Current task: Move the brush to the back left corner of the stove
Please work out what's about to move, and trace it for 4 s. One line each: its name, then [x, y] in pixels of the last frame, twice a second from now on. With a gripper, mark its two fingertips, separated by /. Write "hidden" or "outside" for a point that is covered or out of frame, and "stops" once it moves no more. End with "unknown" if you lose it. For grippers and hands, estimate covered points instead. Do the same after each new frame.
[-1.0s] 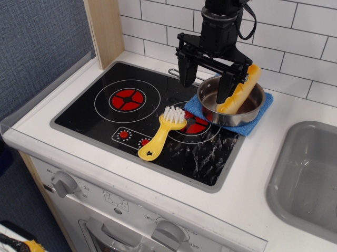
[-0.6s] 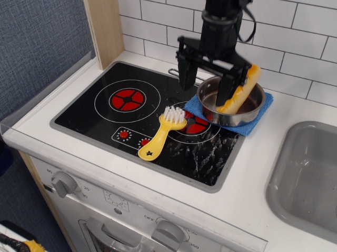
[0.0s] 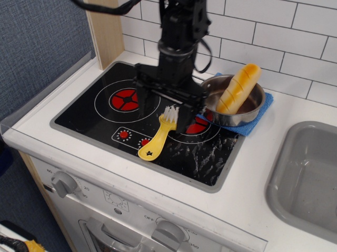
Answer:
yellow brush with white bristles: [164, 132] [164, 133] [165, 129] [157, 126] [131, 106] [128, 78] [128, 75] [131, 77] [131, 77]
black robot gripper: [144, 116]/[181, 132] [150, 130]/[184, 144] [156, 123]/[187, 134] [150, 121]/[179, 131] [125, 102]/[154, 109] [121, 76]/[148, 82] [118, 70]/[146, 77] [117, 65]/[146, 72] [113, 54]/[143, 64]

